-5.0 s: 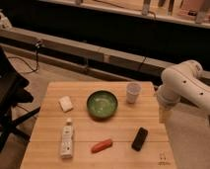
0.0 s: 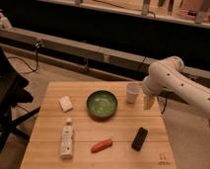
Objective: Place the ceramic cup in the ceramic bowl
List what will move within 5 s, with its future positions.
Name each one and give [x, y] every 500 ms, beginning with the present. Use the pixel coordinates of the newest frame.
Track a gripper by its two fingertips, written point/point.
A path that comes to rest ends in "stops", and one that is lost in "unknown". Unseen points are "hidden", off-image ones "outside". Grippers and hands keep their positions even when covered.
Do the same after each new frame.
robot's right gripper: [144, 107]/[137, 86] [142, 107]/[136, 86] [142, 103]/[135, 83] [143, 104]/[137, 85] [143, 105]/[137, 85] [143, 104]/[136, 85] [143, 105]/[137, 86] [143, 105]/[136, 86] [142, 105]/[136, 87] [141, 103]/[136, 90] [137, 98]/[137, 96]

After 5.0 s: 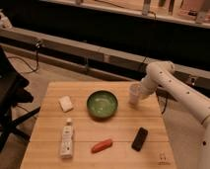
translucent white cup: [135, 94] [134, 94] [132, 94] [131, 95] [130, 95] [128, 95] [127, 95] [125, 96] [124, 96] [122, 96] [121, 97]
robot's right gripper: [137, 98]/[137, 96] [135, 97]/[134, 96] [134, 97]/[133, 96] [132, 97]/[131, 96] [131, 97]/[130, 95] [130, 97]/[129, 96] [129, 97]/[128, 96] [128, 98]/[127, 96] [126, 98]/[126, 97] [125, 99]/[124, 98] [124, 99]/[123, 98]

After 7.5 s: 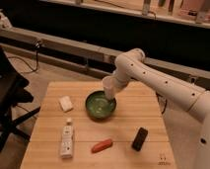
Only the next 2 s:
translucent white cup: [109, 87] [111, 88] [110, 90] [109, 91] [108, 92]

